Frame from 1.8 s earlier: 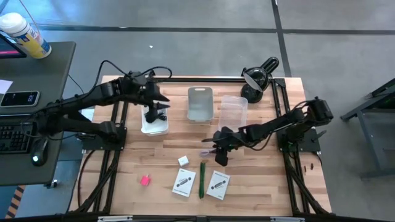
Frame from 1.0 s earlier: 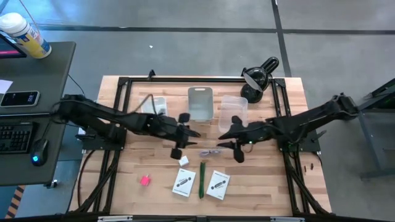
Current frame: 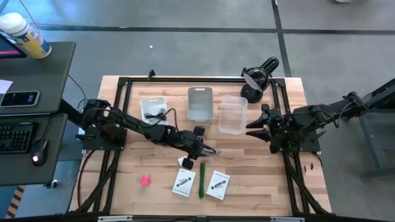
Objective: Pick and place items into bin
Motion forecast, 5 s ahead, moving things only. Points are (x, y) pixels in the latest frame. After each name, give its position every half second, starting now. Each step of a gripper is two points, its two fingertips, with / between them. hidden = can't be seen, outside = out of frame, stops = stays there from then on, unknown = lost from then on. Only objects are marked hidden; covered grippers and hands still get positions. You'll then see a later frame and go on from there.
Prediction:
robot's left gripper: (210, 150)/(208, 155) (217, 149)/(216, 154) (213, 148)/(210, 159) (211, 148)/(210, 161) (212, 146)/(211, 155) (211, 148)/(210, 156) (210, 149)/(209, 155) (209, 151)/(208, 154) (207, 152)/(207, 152) (211, 146)/(211, 146) (196, 127)/(196, 127)

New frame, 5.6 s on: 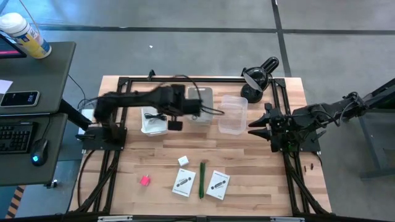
robot's left gripper: (179, 107)/(179, 107) (162, 106)/(163, 106) (154, 115)/(154, 115) (153, 112)/(154, 115) (152, 112)/(155, 119) (172, 119)/(170, 127) (181, 139)/(178, 146) (171, 154)/(168, 161) (157, 153)/(154, 159) stops
robot's right gripper: (248, 132)/(247, 126) (248, 130)/(247, 125) (248, 129)/(247, 124) (247, 129)/(247, 124) (247, 129)/(247, 124) (242, 132)/(243, 127) (237, 139)/(238, 134) (221, 160)/(221, 156) (208, 171)/(209, 167) (204, 170)/(207, 167) (203, 171)/(207, 167)

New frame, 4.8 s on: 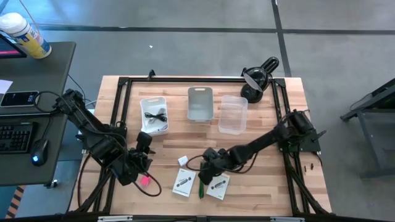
green bundled cable: (202, 179) (202, 179) (202, 179) (203, 177) (202, 168) (199, 157) (197, 155) stops
white product box: (218, 185) (218, 185) (218, 185) (218, 185) (226, 184) (235, 184) stops
robot's left gripper: (155, 154)/(153, 160) (154, 152)/(151, 159) (154, 152)/(151, 159) (154, 152)/(151, 159) (153, 151)/(151, 158) (154, 149)/(152, 155) (158, 142)/(158, 149) (183, 139)/(181, 145) (192, 143)/(188, 148) (193, 145)/(189, 150) (194, 146)/(191, 150)
robot's right gripper: (204, 170)/(207, 167) (203, 170)/(208, 165) (203, 168)/(209, 163) (202, 169)/(207, 165) (199, 158)/(200, 157) (192, 146)/(192, 146) (188, 143)/(190, 139) (206, 134)/(207, 127) (232, 131)/(232, 123) (243, 128)/(244, 121) (246, 129)/(247, 122)

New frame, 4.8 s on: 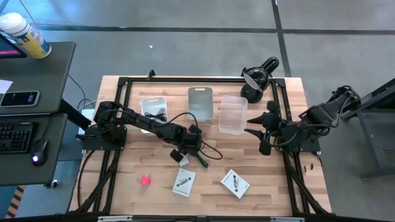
green bundled cable: (197, 155) (197, 152) (198, 149) (186, 136) (170, 121) hidden hidden (156, 118) stops
robot's left gripper: (194, 144)/(191, 148) (193, 148)/(191, 150) (193, 148)/(193, 148) (188, 141)/(188, 141) (158, 117)/(158, 117) (152, 121)/(152, 121) (150, 116)/(150, 116) (148, 117)/(153, 120) (162, 128)/(162, 137) (143, 164)/(139, 171) (137, 170)/(138, 179)
robot's right gripper: (245, 129)/(246, 122) (246, 128)/(248, 121) (247, 128)/(249, 121) (247, 127)/(250, 120) (248, 127)/(250, 120) (249, 128)/(251, 121) (250, 128)/(252, 121) (250, 127)/(252, 121) (249, 132)/(251, 125) (240, 134)/(241, 127) (233, 134)/(234, 127)

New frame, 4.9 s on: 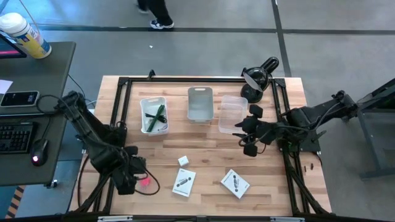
robot's left gripper: (139, 169)/(138, 178) (135, 174)/(141, 184) (138, 176)/(147, 187) (141, 176)/(149, 186) (142, 176)/(149, 185) (144, 179)/(148, 185) stops

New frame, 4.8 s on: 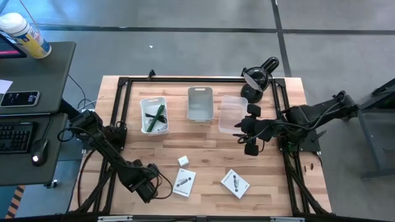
robot's left gripper: (145, 178)/(149, 186) (146, 179)/(149, 185) (146, 179)/(149, 185) (149, 180)/(152, 185) (160, 166)/(163, 172) (183, 134)/(184, 141) (196, 107)/(197, 114) (201, 93)/(200, 100) (202, 100)/(201, 106) stops
robot's right gripper: (233, 134)/(234, 127) (233, 134)/(234, 127) (233, 134)/(234, 127) (233, 134)/(234, 127) (233, 134)/(234, 127) (234, 137)/(234, 130) (236, 140)/(236, 133) (234, 133)/(236, 126) (232, 126)/(235, 120) stops

